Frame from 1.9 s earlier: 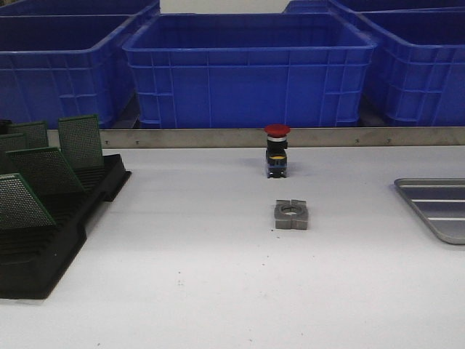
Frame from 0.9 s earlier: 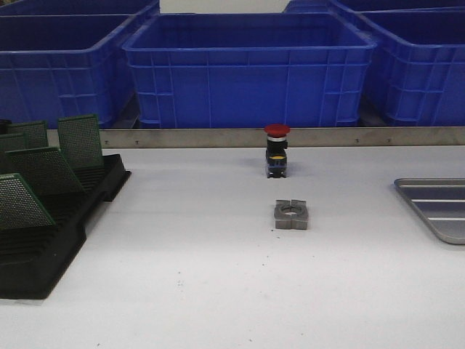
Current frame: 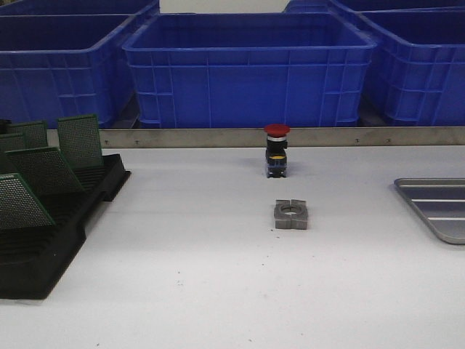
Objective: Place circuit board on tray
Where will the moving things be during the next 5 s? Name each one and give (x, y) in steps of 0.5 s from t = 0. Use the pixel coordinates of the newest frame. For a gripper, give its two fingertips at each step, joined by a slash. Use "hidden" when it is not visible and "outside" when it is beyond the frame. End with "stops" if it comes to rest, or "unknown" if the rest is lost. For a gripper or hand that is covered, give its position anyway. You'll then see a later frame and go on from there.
green perforated circuit board: (10, 203) (10, 203) (10, 203) (12, 192) (50, 168) (141, 123) (214, 87) (214, 87) (215, 86) stops
left gripper: outside outside (12, 156)/(20, 148) (14, 169)/(21, 161) (51, 156)/(57, 147) (139, 102)/(146, 92) (209, 60)/(217, 47) stops

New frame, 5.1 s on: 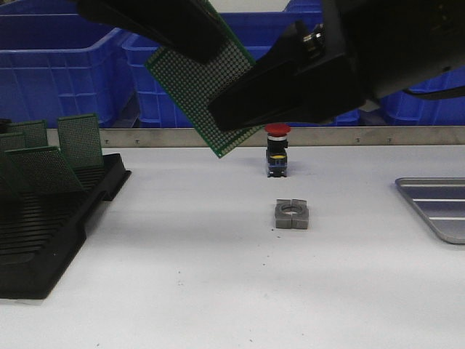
green perforated circuit board: (214, 82) (232, 128) (426, 127) (464, 176) (458, 207) stops
green perforated circuit board: (45, 172) (45, 172) (45, 172) (45, 172) (45, 172) (45, 172) (45, 172) (64, 156) (171, 97) (242, 87) (250, 94)
left gripper: (211, 57)/(219, 44) (203, 65)/(231, 34) (203, 65)/(231, 34) (203, 64)/(232, 33) (171, 59)/(203, 28) (129, 104)/(152, 81) (86, 149)/(100, 133) (78, 157)/(84, 150) (177, 85)/(184, 77) (247, 69)/(255, 60) (256, 73)/(265, 63)
right gripper: (215, 121)/(222, 106) (232, 165)/(236, 153) (412, 144)/(417, 135) outside outside outside outside (445, 163)/(449, 155) (366, 89)/(368, 78) (267, 124)/(272, 111) (268, 108)/(271, 97)

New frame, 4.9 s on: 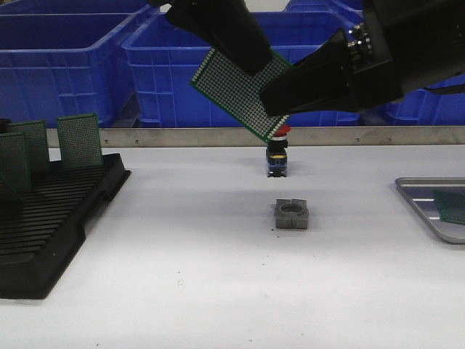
green perforated circuit board: (246, 92) (268, 104) (372, 132) (445, 186) (452, 212) stops
left gripper: (256, 72)/(265, 63) (256, 78)/(266, 66) (247, 85)/(259, 65) (243, 88)/(255, 66) (215, 72)/(228, 56) outside outside outside outside outside outside
right gripper: (264, 105)/(267, 94) (282, 119)/(285, 109) (377, 145)/(381, 136) (447, 172)/(452, 162) outside (427, 70)/(429, 59) (441, 46)/(442, 34) outside outside outside outside

